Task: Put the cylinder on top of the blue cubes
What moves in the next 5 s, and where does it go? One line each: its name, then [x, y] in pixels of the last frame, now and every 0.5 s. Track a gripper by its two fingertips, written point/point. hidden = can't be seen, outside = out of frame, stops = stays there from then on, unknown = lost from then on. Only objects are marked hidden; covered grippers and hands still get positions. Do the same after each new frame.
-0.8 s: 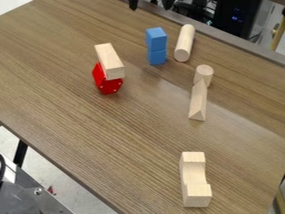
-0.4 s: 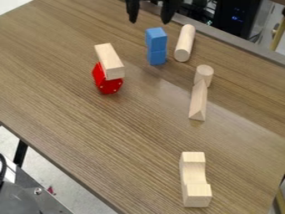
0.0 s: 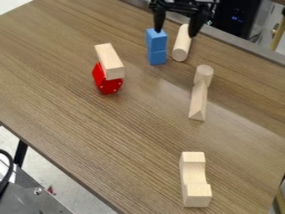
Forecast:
short wooden cylinder: [204, 76] [204, 76] [204, 76] [204, 76] [204, 76] [200, 73] [190, 62] [168, 17] [164, 15] stops
black robot gripper: [158, 32]/[191, 37] [180, 46]/[215, 50] [188, 59]/[223, 63] [189, 69]/[223, 72] [188, 77]/[218, 81] [188, 81]/[210, 83] [179, 69]/[200, 69] [157, 28]/[180, 24] [154, 25]/[175, 22] [154, 24]/[174, 21] [152, 24]/[173, 21]

